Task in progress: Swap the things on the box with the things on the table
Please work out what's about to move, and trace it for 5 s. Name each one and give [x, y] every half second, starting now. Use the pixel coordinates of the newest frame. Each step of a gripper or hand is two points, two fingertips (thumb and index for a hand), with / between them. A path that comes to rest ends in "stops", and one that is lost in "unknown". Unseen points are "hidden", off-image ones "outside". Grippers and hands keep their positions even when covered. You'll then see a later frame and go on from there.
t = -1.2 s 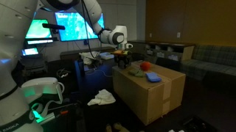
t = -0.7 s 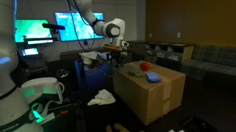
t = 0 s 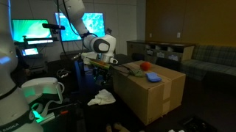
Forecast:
dark grey block: [101, 81] [97, 95] [98, 105] stops
gripper: [103, 85]/[96, 82] [99, 98]/[93, 95] [102, 100]/[93, 95] [104, 95]/[95, 91] [106, 88]/[98, 85] [100, 88]/[93, 85] [90, 90]/[85, 86] [91, 92]/[86, 88] [98, 93]/[93, 89] [103, 99]/[98, 95] [104, 102]/[101, 98]

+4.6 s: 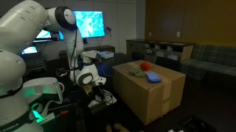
dark grey block: [98, 107] [98, 107] [98, 107] [95, 108] [93, 106] stops
white cloth: [103, 99] [103, 99] [103, 100] [99, 98] [97, 91] [102, 78] [111, 67] [122, 58] [130, 60] [130, 63] [130, 65]
human hand: outside outside outside outside [14, 23]/[17, 25] [17, 22]/[20, 24] [23, 20]/[27, 22] [31, 21]/[34, 23] [35, 25]/[39, 27] [34, 23]/[37, 25] [31, 21]/[34, 22]
gripper: [103, 101]/[99, 96] [104, 101]/[101, 98] [102, 100]/[102, 99] [98, 97]/[97, 96] [95, 85]/[95, 84] [101, 71]/[100, 71] [109, 58]/[108, 58] [120, 50]/[120, 50] [130, 53]/[130, 53] [132, 57]/[130, 56] [137, 55]/[130, 54]

